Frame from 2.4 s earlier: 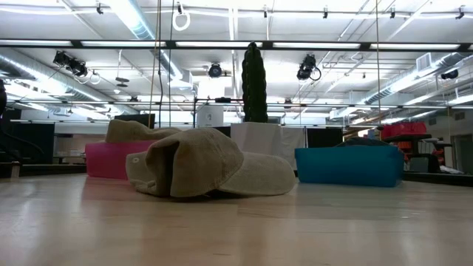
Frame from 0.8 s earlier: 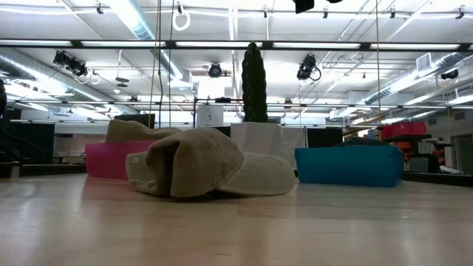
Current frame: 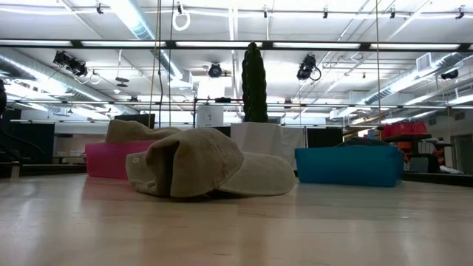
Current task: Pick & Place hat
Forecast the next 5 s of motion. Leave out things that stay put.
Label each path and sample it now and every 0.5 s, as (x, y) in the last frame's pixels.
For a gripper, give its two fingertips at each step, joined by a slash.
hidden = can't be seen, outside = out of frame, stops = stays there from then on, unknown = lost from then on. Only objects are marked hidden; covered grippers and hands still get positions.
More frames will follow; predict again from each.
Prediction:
dark blue cap: hidden hidden hidden hidden hidden (354, 11) (361, 21) (367, 31) (367, 45) (368, 61) (357, 89)
robot's right gripper: outside outside outside outside outside outside outside outside outside (360, 15)/(360, 15) (348, 48)/(348, 48)

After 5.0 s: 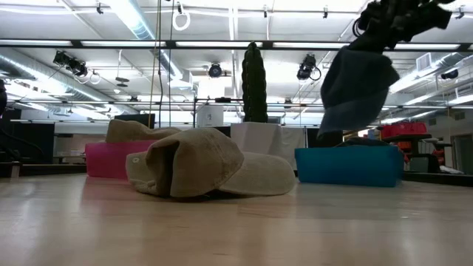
dark blue cap: (357, 89) (355, 112) (354, 122) (354, 123) (353, 125) (354, 133) (353, 136) (354, 142) (356, 147) stops
robot's right gripper: (348, 48)/(348, 48) (342, 80)/(342, 80) (341, 89)/(341, 89) (341, 81)/(341, 81) (345, 89)/(345, 89) (347, 108)/(347, 108) (342, 111)/(342, 111) (345, 119)/(345, 119) (352, 130)/(352, 130) (359, 133)/(359, 133) (364, 131)/(370, 133)

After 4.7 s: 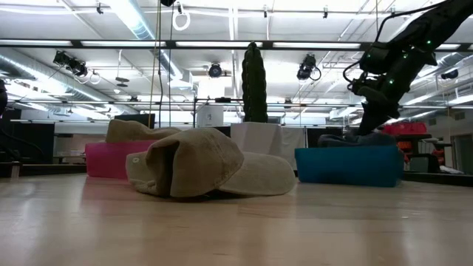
beige cap: (209, 166) (209, 166) (209, 166) (209, 166) (209, 166) (209, 166) (210, 166) (213, 165) (213, 147) (206, 110) (193, 76)
robot's left gripper: outside outside (181, 12)/outside (135, 47)/(161, 29) (97, 100)/(136, 93) (105, 144)/(145, 140) (123, 171)/(160, 167) (148, 169)/(168, 166) (148, 153)/(149, 153) (183, 47)/(183, 47) outside
robot's right gripper: (359, 133)/(360, 134) (361, 119)/(370, 121) (339, 63)/(344, 79) (328, 43)/(330, 63) (324, 23)/(322, 47) (328, 16)/(323, 41) (327, 11)/(322, 37) (322, 10)/(318, 36) (321, 10)/(317, 35) (319, 7)/(315, 33) (317, 9)/(314, 34)

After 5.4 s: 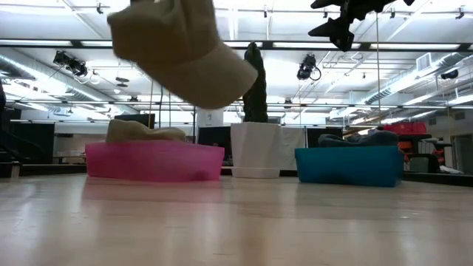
beige cap: (182, 49) (175, 81) (169, 95) (154, 95) (156, 67) hidden hidden hidden hidden hidden hidden
robot's left gripper: outside (182, 23)/(182, 23) (166, 51)/(166, 51) (160, 43)/(160, 43) (169, 14)/(169, 14) outside outside outside outside outside outside
robot's right gripper: (313, 8)/(311, 33) (305, 20)/(305, 45) (295, 11)/(294, 38) (291, 14)/(293, 40) (286, 8)/(287, 35) outside/(275, 5) outside outside outside outside outside

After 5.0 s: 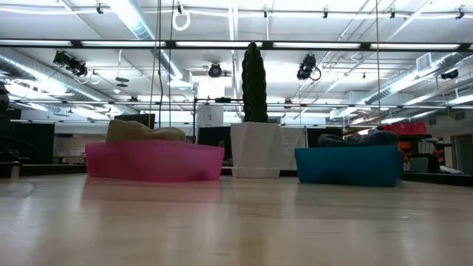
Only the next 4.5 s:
beige cap: hidden hidden hidden hidden (217, 17) (198, 44) (180, 71) (167, 89) (157, 100) (152, 101)
robot's left gripper: outside outside outside outside outside (168, 1)/outside (182, 30)/(183, 28) (184, 61)/(185, 59) (171, 63)/(172, 62) (177, 61)/(177, 59)

